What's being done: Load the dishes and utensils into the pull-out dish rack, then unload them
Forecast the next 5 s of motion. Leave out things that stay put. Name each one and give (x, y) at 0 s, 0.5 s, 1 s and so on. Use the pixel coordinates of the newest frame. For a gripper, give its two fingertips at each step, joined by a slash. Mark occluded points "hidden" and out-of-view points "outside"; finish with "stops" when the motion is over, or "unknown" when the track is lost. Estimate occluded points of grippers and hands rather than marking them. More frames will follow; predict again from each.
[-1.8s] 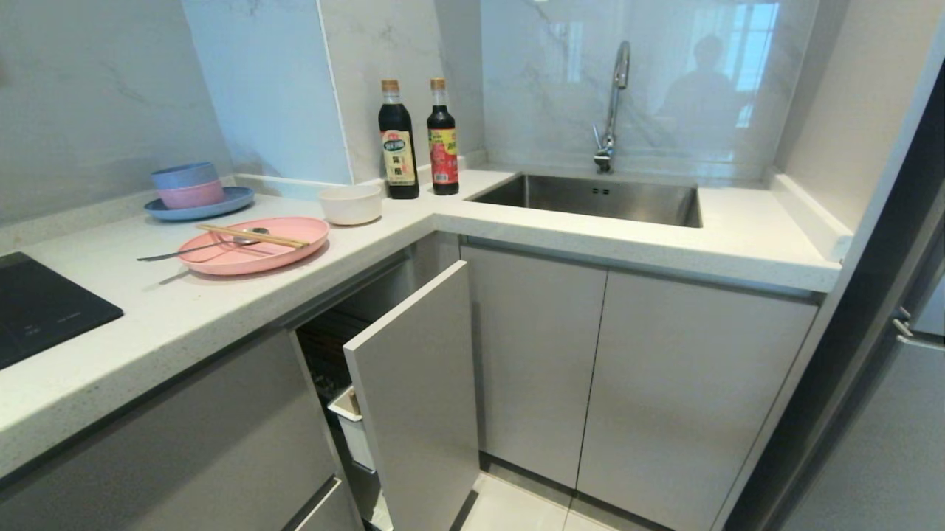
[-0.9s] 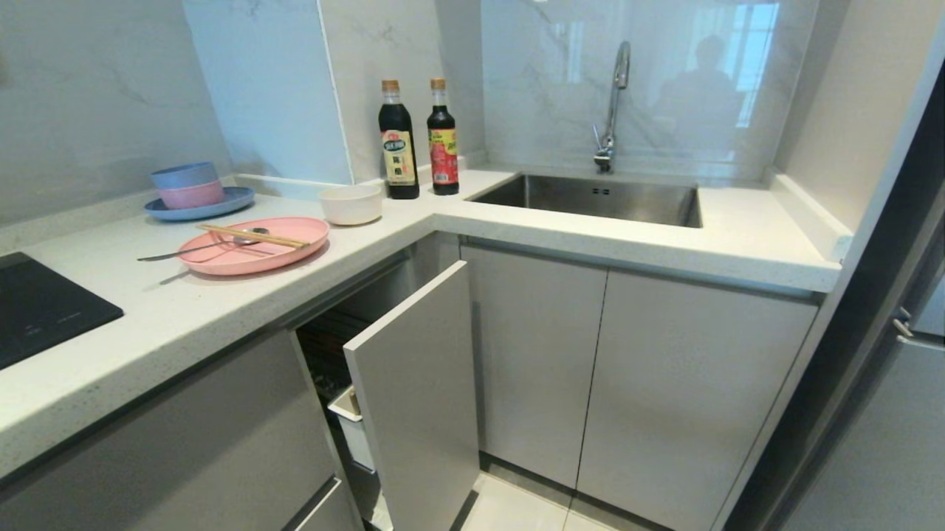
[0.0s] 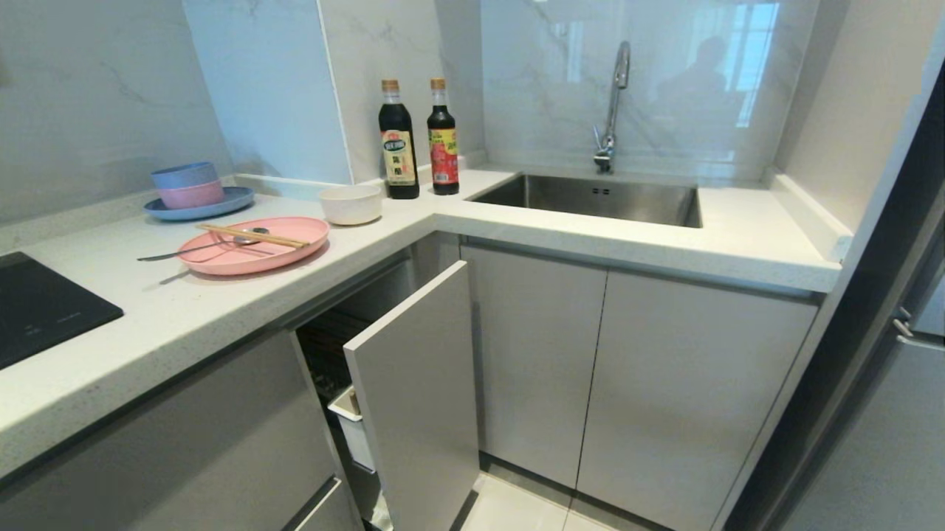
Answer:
pull-out dish rack with gray front panel: (369, 392) (369, 392) (369, 392) (369, 392) (369, 392) (369, 392) (383, 397) (403, 403) (423, 411) (446, 419) (467, 427)
robot's left gripper: outside (353, 260)/(354, 261) (379, 293)/(380, 294) (382, 301)/(383, 302) (376, 306)/(377, 307) (377, 314)/(378, 314) (398, 323)/(399, 323) (432, 331)/(433, 332) (463, 344)/(464, 345) (505, 359)/(505, 360) (536, 375)/(537, 376)

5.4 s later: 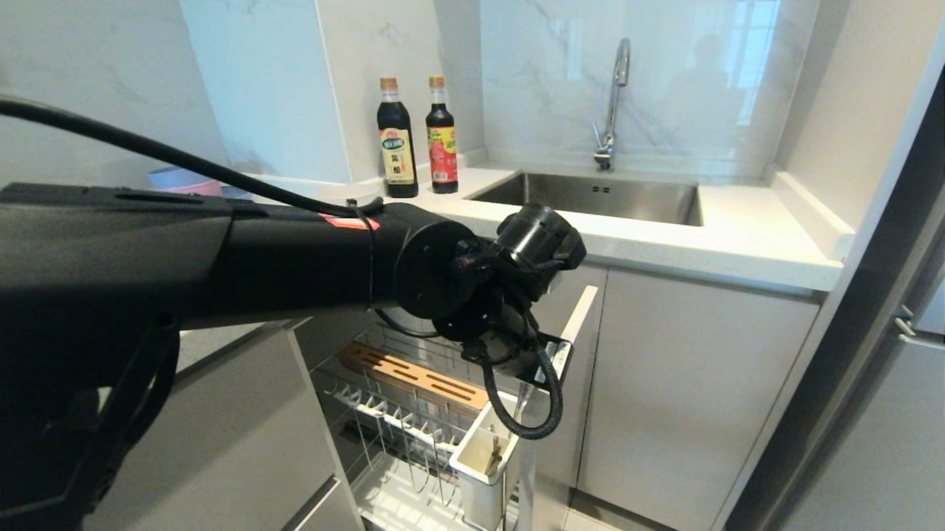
wooden chopstick: hidden hidden hidden (254, 235) (254, 235) (254, 235) (254, 235) (254, 235) (254, 235) (251, 233) (232, 222)
robot's left gripper: (534, 374)/(535, 374) (492, 331)/(493, 332) (358, 248)/(360, 248) outside outside outside outside outside stops

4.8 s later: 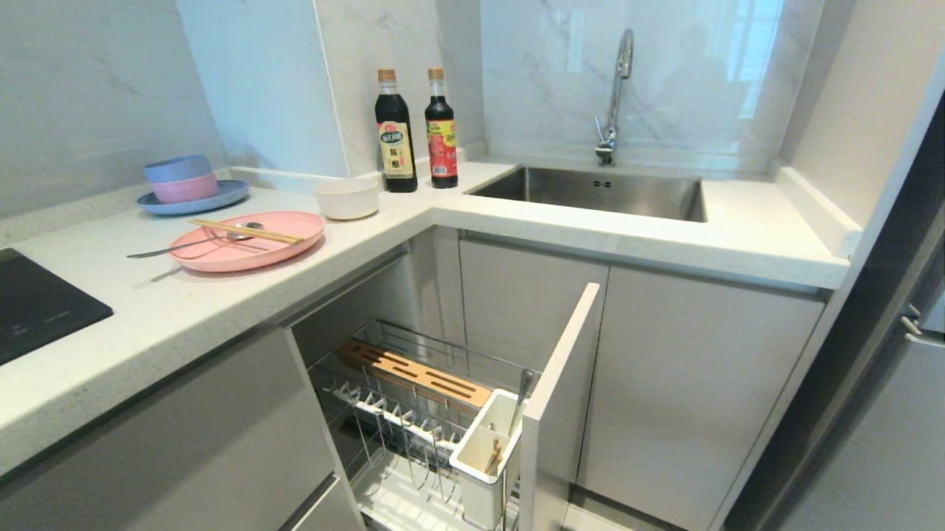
pull-out dish rack with gray front panel: (468, 426) (460, 414) (458, 402) (457, 391) (456, 380) stops
wooden chopstick: (247, 230) (211, 209) (140, 184) (68, 159) (3, 136) hidden hidden hidden hidden hidden hidden

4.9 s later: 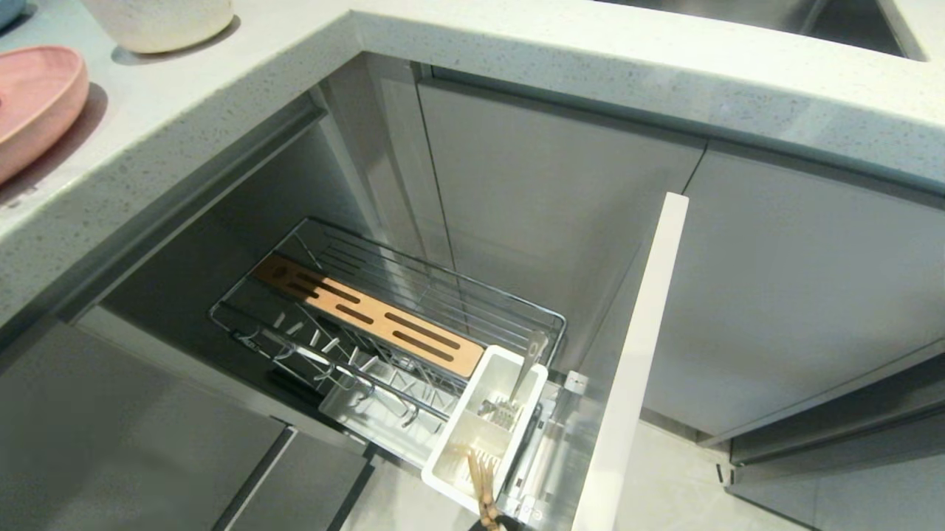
robot's left gripper: outside outside outside outside outside outside outside outside outside/(13, 90) outside/(20, 93) outside/(19, 99)

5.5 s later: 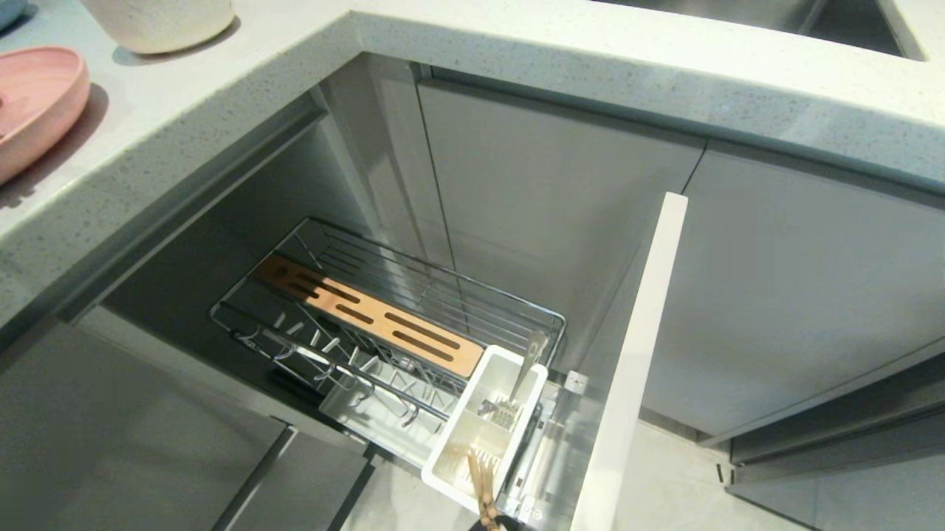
wooden chopstick: hidden hidden hidden hidden hidden (27, 47) (62, 173) (75, 267) (72, 287) (107, 326) (170, 384)
robot's left gripper: outside outside outside outside outside outside (42, 352)/(32, 349) (32, 417)/(25, 426) (44, 406)/(38, 416) (58, 443)/(49, 455) (166, 466)/(162, 477)

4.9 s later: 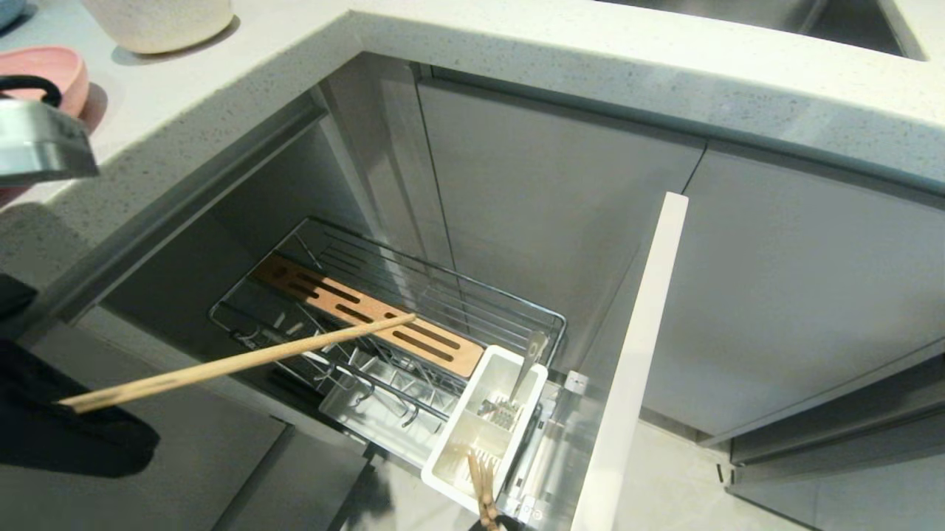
wooden chopstick: (160, 382) (220, 387) (248, 393) (289, 410) (323, 438) (349, 461) (375, 479) (400, 492) (422, 485) (437, 484) (442, 485)
robot's left gripper: (153, 467)/(149, 478) (228, 448)/(228, 457) (271, 427)/(275, 434) (326, 434)/(331, 442) (353, 458)/(358, 467) (380, 494)/(386, 503) (370, 527)/outside (370, 529)/outside (392, 524)/outside (428, 513)/(434, 519) (427, 506)/(439, 518)

